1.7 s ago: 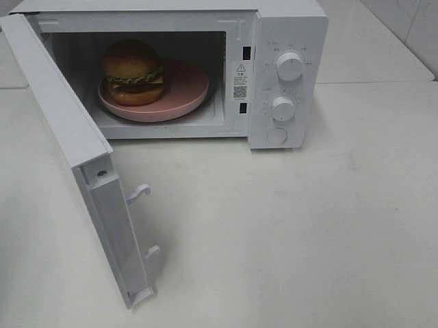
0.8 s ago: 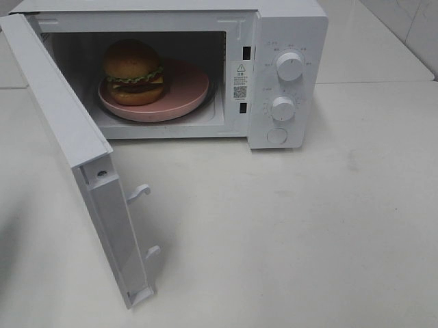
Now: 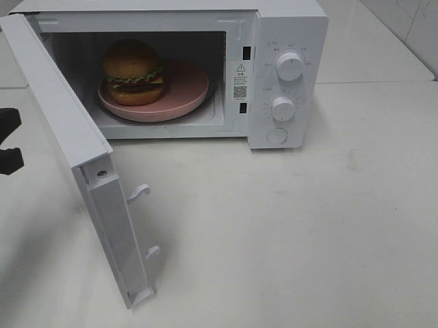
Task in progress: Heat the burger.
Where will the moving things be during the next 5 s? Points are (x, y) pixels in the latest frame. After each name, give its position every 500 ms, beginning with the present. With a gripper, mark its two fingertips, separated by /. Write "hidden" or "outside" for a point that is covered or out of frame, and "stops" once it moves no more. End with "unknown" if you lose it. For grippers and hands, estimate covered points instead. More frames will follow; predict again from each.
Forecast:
white microwave door: (81, 157) (111, 133) (126, 108) (135, 92) (135, 87) (135, 83) stops
left gripper: (16, 115)/(19, 119) (71, 115)/(75, 119) (110, 92)/(115, 95) (140, 78)/(145, 79) (158, 76)/(163, 77) (175, 74)/(180, 76) (216, 118)/(219, 122) (263, 174)/(263, 180) (173, 165)/(171, 170) outside outside

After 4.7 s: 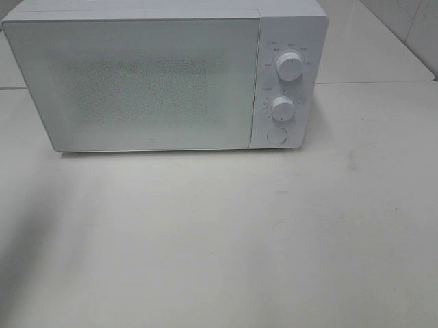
right gripper: outside outside outside outside outside outside outside outside (426, 65)/(430, 59) (404, 64)/(408, 58) (371, 80)/(375, 75)

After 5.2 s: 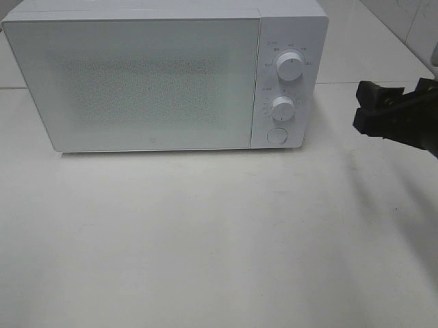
right gripper: (359, 90)/(363, 86) (320, 106)/(326, 103) (293, 110)/(308, 108) (272, 106)/(303, 106) (264, 104)/(302, 104) (262, 105)/(302, 105) (257, 108)/(298, 108) (262, 107)/(295, 107) (270, 106)/(293, 108) (271, 105)/(293, 109) (274, 101)/(291, 113)

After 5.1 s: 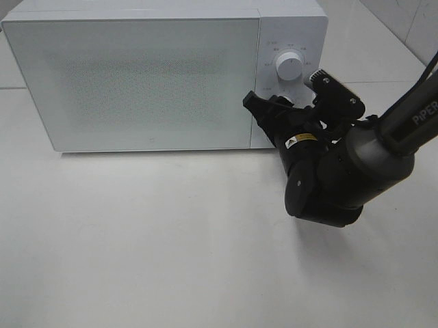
right gripper: (274, 100)/(291, 114) (279, 98)/(287, 117) (283, 98)/(283, 118) (284, 98)/(281, 118) (283, 98)/(279, 119) (273, 102)/(275, 122) (264, 106)/(271, 125) (261, 119)/(271, 135) (286, 169)/(288, 171) (327, 212)/(324, 204) (380, 236)/(376, 228)

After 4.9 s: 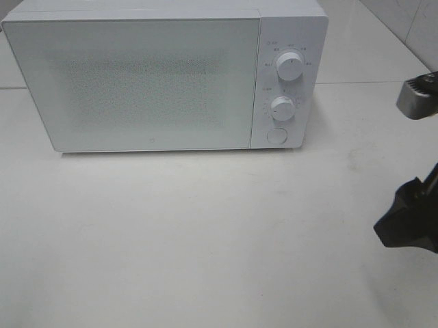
right gripper: (380, 236)/(376, 228) outside outside outside outside outside (424, 67)/(427, 59) (386, 59)/(390, 52) (358, 70)/(363, 64) (327, 92)/(332, 87) (302, 108)/(307, 105)

